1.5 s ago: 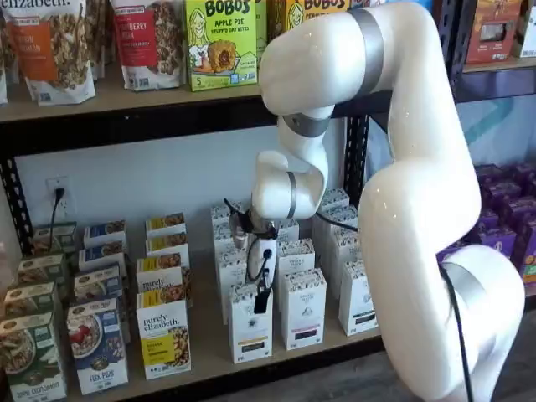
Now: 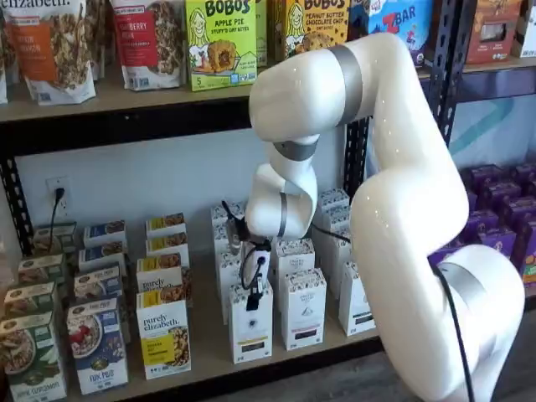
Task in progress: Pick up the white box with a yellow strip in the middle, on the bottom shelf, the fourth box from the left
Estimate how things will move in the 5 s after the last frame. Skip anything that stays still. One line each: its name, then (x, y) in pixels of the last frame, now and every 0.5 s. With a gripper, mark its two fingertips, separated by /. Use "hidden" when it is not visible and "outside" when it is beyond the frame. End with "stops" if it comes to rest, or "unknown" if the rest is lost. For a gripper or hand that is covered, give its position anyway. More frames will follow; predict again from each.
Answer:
gripper: (252, 307)/(245, 278) (253, 306)/(246, 278) (253, 305)/(246, 278) (254, 306)/(247, 278) (254, 306)/(247, 280) (255, 309)/(248, 283) (256, 312)/(249, 286) (254, 315)/(247, 289) (253, 312)/(248, 292) stops

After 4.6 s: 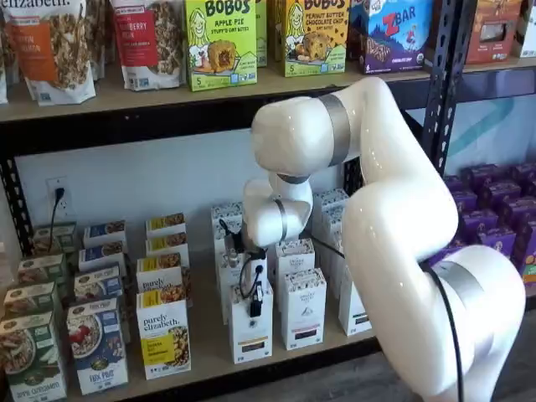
white box with yellow strip: (251, 323) (251, 323) (250, 324) (249, 328) (249, 332) (253, 340) (258, 348) (263, 345) (267, 341) (272, 336) (275, 321)
gripper: (255, 311)/(250, 291) (255, 312)/(250, 293) (253, 312)/(249, 297) (252, 315)/(248, 300) (250, 320)/(246, 305) (253, 323)/(249, 308) (261, 332)/(256, 317) (268, 342)/(263, 326) (275, 340)/(268, 321) (278, 325)/(272, 306) (281, 305)/(275, 286)

